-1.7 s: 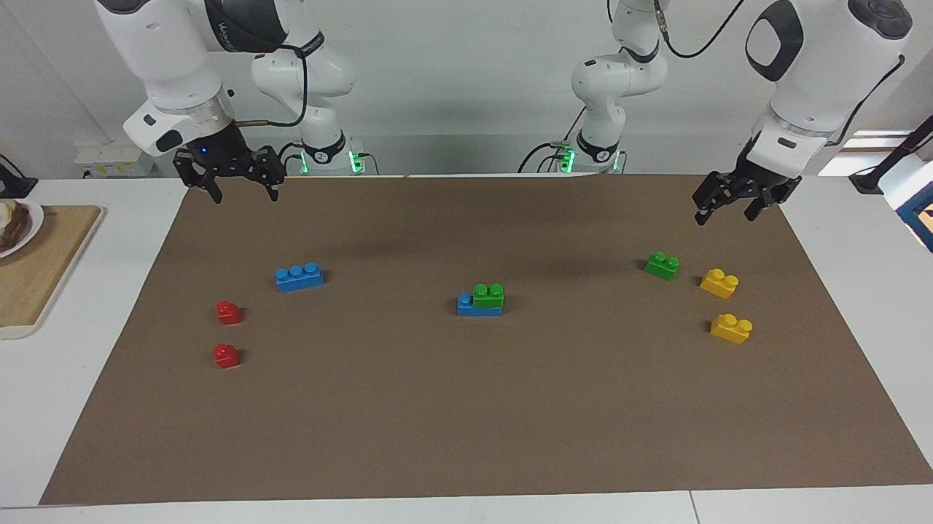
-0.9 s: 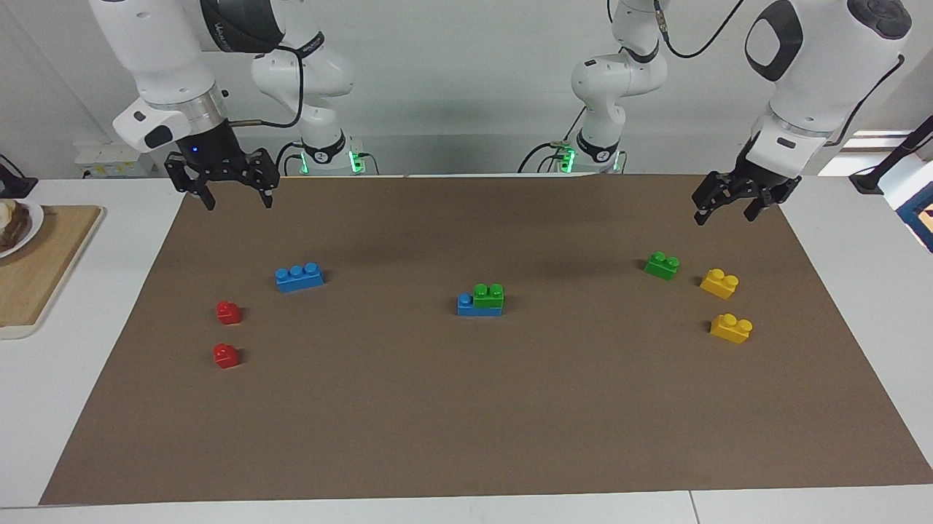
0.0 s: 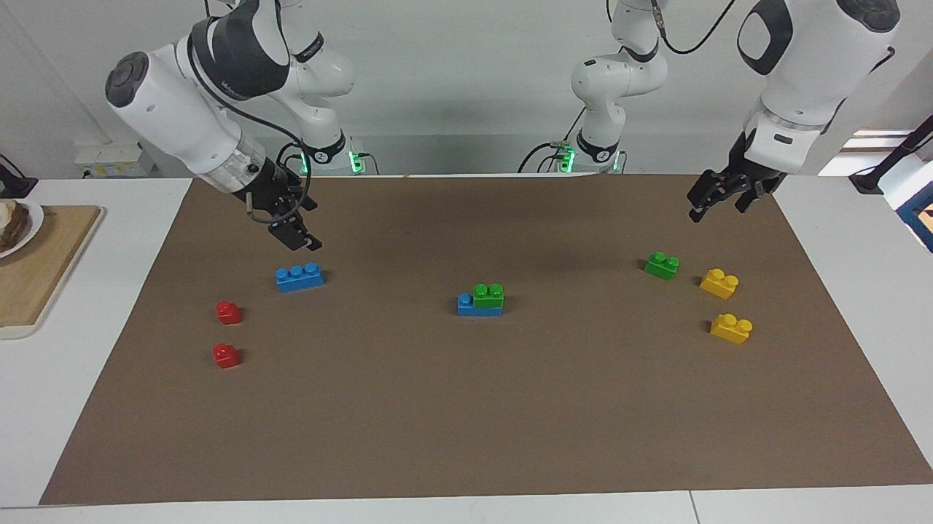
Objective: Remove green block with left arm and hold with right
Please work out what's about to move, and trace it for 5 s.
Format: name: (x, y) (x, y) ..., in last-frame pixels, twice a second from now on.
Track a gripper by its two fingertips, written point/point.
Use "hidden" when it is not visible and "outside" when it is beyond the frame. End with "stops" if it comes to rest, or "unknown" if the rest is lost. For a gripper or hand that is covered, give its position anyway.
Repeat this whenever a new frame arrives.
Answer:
robot's left gripper: (696, 218)/(738, 208) (620, 224)/(647, 200) (544, 222)/(546, 193) (508, 254)/(500, 223) (501, 281)/(489, 250) (499, 303)/(489, 271) (498, 309)/(487, 277) stops
robot's right gripper: (314, 210)/(317, 247) (356, 235)/(354, 276) (392, 257)/(392, 294) (416, 273)/(418, 307) (434, 277)/(438, 310) (440, 280)/(446, 313) (447, 282)/(452, 315) (458, 288)/(464, 320) (460, 294)/(464, 327) (463, 301)/(466, 327) (466, 310)/(467, 322)

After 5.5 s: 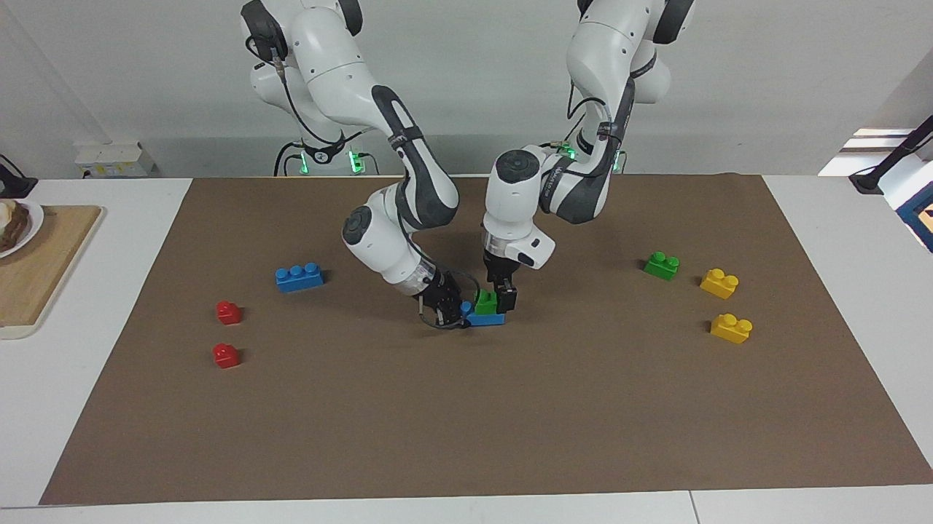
green block: (490, 301) (490, 300) (510, 284) (547, 278) (605, 279) (656, 284) (666, 294) (661, 302) stops
long blue block: (483, 314) (483, 313) (484, 313) (484, 315) (427, 331) (349, 347) (306, 342) stops
robot's left gripper: (501, 312)/(492, 286) (500, 310)/(496, 299) (518, 294)/(513, 282) (575, 287)/(571, 274) (647, 296)/(649, 283) (670, 300)/(675, 288) (673, 307)/(678, 296) (668, 315)/(673, 305) (670, 316)/(676, 306) (668, 322)/(683, 296) (687, 307)/(705, 280)
robot's right gripper: (467, 314)/(467, 326) (467, 314)/(468, 326) (469, 314)/(470, 326) (467, 318)/(467, 330) (378, 341)/(379, 355) (302, 351)/(301, 365) (293, 343)/(293, 356) (294, 339)/(293, 353) (287, 327)/(285, 360) (266, 309)/(268, 341) (248, 283)/(269, 308)

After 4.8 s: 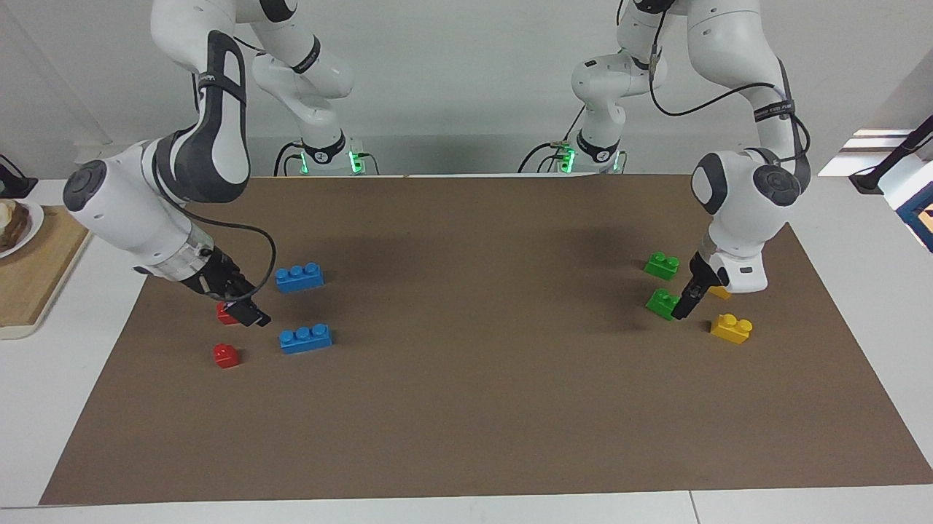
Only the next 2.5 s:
robot's left gripper: (679, 316)/(695, 289) (698, 283)/(729, 264) (708, 239)/(748, 226) (707, 233)/(748, 219) (696, 218)/(742, 210) (700, 213)/(747, 208)
robot's right gripper: (254, 295)/(266, 322) (245, 255)/(282, 272) (233, 234)/(282, 235) (218, 222)/(269, 220) (204, 217)/(257, 216) (205, 217)/(257, 216)

